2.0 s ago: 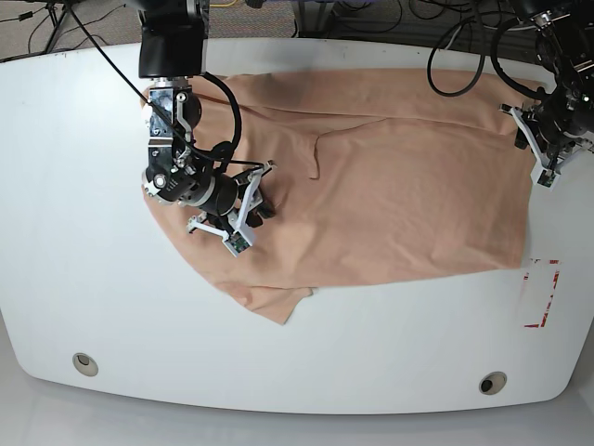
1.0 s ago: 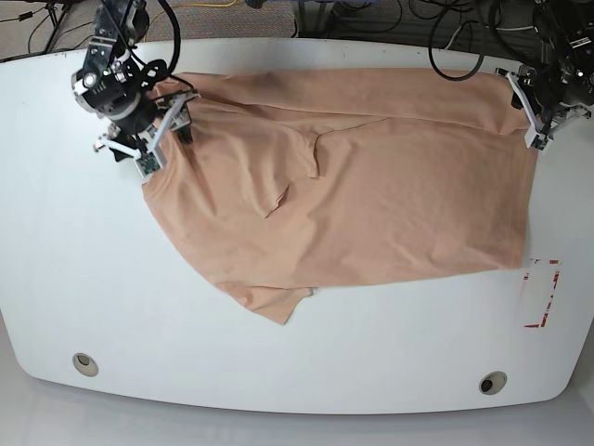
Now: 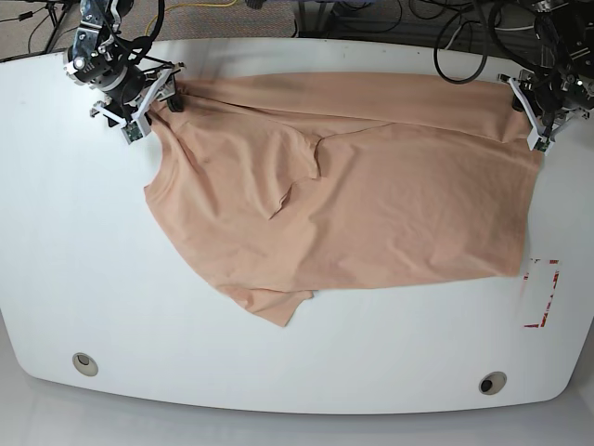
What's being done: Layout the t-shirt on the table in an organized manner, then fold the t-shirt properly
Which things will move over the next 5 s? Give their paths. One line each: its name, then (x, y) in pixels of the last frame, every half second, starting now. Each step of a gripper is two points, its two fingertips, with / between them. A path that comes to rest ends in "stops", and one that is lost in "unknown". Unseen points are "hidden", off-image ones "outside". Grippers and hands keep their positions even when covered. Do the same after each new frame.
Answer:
robot's left gripper: (528, 114)/(516, 110) (532, 113)/(520, 108) (541, 131)/(529, 126) (559, 186)/(546, 181) (524, 290)/(511, 287) (525, 299)/(512, 298) (532, 287)/(520, 286) (530, 273)/(517, 272) (542, 266)/(517, 277) (526, 261)/(503, 273) (490, 271)/(489, 272)
robot's right gripper: (175, 110)/(148, 121) (165, 109)/(139, 120) (160, 119)/(132, 133) (156, 189)/(126, 201) (176, 273)/(149, 277) (199, 287)/(176, 289) (218, 273)/(196, 275) (216, 270)/(211, 270) stops

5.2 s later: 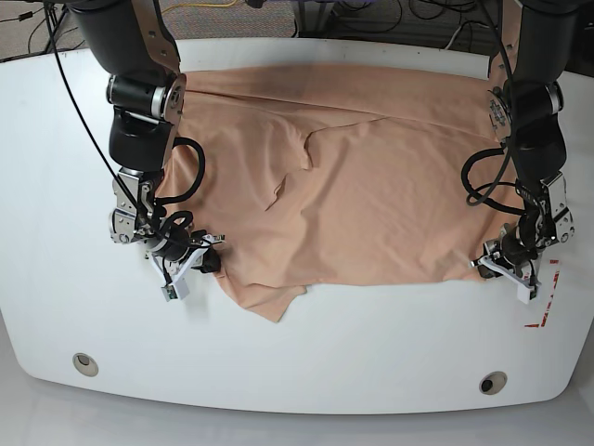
peach t-shirt: (336, 177) (337, 188) (331, 188) (329, 177) (328, 169) (329, 162) (329, 157) stops
robot's left gripper: (488, 277)/(486, 277) (506, 299)/(504, 299) (512, 295)/(510, 296) (506, 279)/(504, 278) (506, 267)/(504, 267) (511, 250)/(509, 249) (506, 222)/(505, 222) (515, 224)/(508, 223) (523, 231)/(498, 227) (508, 241)/(483, 242) (489, 256)/(465, 257)
robot's right gripper: (214, 269)/(213, 269) (200, 275)/(198, 276) (184, 269)/(182, 270) (160, 250)/(159, 251) (165, 234)/(163, 235) (158, 222)/(156, 223) (160, 197)/(158, 198) (161, 187)/(159, 188) stops

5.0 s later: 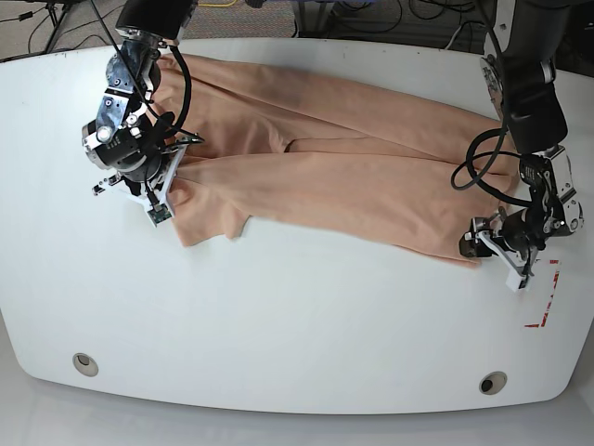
robot's left gripper: (489, 256)/(465, 257) (477, 254)/(455, 255) (467, 254)/(464, 254) (479, 266)/(476, 265) (487, 250)/(464, 248) (482, 251)/(461, 252) (471, 252)/(464, 251) (470, 249)/(465, 249) (490, 255)/(470, 257) (465, 260)/(444, 260) (460, 261)/(456, 260)
robot's right gripper: (164, 186)/(163, 186) (168, 186)/(166, 187) (168, 187)/(166, 187) (167, 192)/(166, 192) (168, 193)/(166, 194) (168, 193)/(166, 194) (168, 193)/(166, 194) stops

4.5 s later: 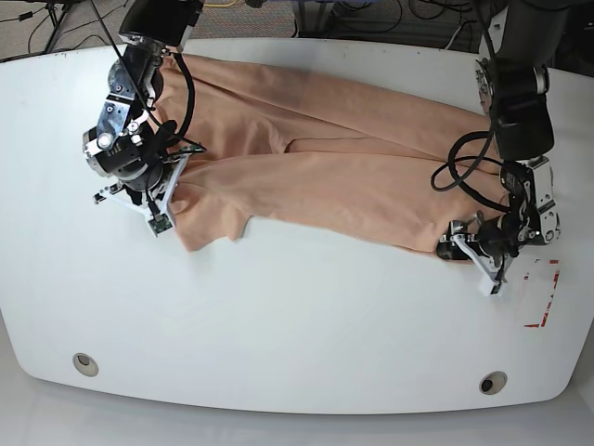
robot's left gripper: (465, 260)/(444, 260) (460, 261)/(456, 260) (474, 283)/(471, 283) (493, 292)/(490, 291) (501, 245)/(489, 243) (513, 212)/(489, 206) (508, 210)/(484, 204) (501, 203)/(478, 198) (501, 225)/(479, 224) (479, 260)/(457, 258) (478, 267)/(455, 267)
robot's right gripper: (167, 196)/(165, 197) (167, 198)/(165, 198) (170, 203)/(169, 204) (169, 210)/(167, 210) (168, 210)/(167, 211) (169, 210)/(167, 210) (169, 210)/(168, 210) (169, 210)/(168, 210) (169, 210)/(167, 210) (169, 204)/(167, 205) (169, 204)/(168, 205)

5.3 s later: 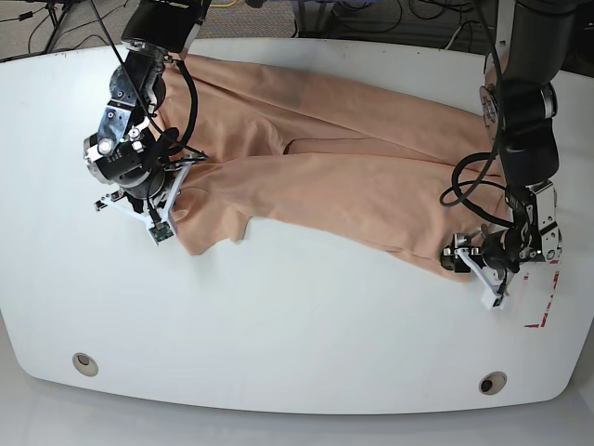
peach t-shirt: (329, 158) (329, 158) (332, 163) (338, 164) (341, 165) (337, 157) (334, 150) stops
robot's left gripper: (468, 269)/(446, 268) (453, 267)/(449, 266) (469, 279)/(465, 279) (499, 271)/(495, 271) (526, 278)/(522, 278) (542, 260)/(538, 259) (538, 229)/(531, 228) (504, 262)/(478, 259) (488, 251)/(464, 250) (487, 236)/(463, 231) (493, 230)/(469, 225)
robot's right gripper: (169, 204)/(168, 205) (170, 205)/(168, 206) (170, 206)/(168, 207) (172, 207)/(171, 208) (171, 205)/(170, 206) (177, 186)/(175, 186) (181, 171)/(179, 172) stops

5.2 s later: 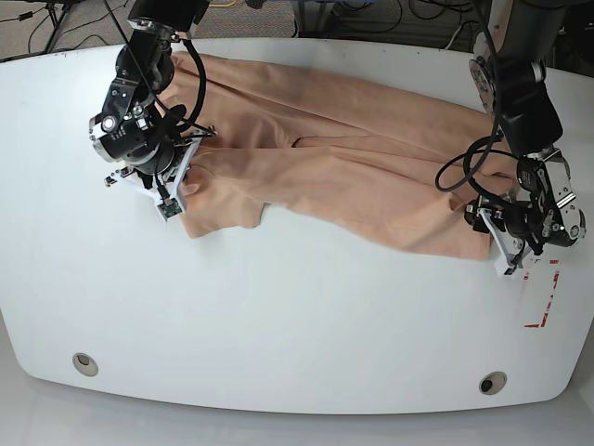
peach t-shirt: (334, 150) (334, 149) (335, 149) (336, 148) (338, 148) (340, 146) (342, 142) (339, 133) stops
robot's left gripper: (493, 228)/(468, 222) (481, 218)/(477, 217) (496, 246)/(493, 245) (504, 250)/(500, 249) (517, 250)/(514, 249) (528, 241)/(525, 240) (542, 220)/(539, 218) (537, 186)/(533, 185) (539, 174)/(527, 168) (549, 192)/(522, 178) (524, 208)/(497, 197)
robot's right gripper: (182, 178)/(180, 179) (182, 178)/(180, 179) (182, 178)/(180, 179) (182, 178)/(180, 179) (182, 178)/(180, 179) (182, 183)/(180, 184) (182, 174)/(180, 175) (185, 149)/(184, 149) (192, 135)/(177, 141) (199, 133)/(159, 150) (203, 180)/(172, 190)

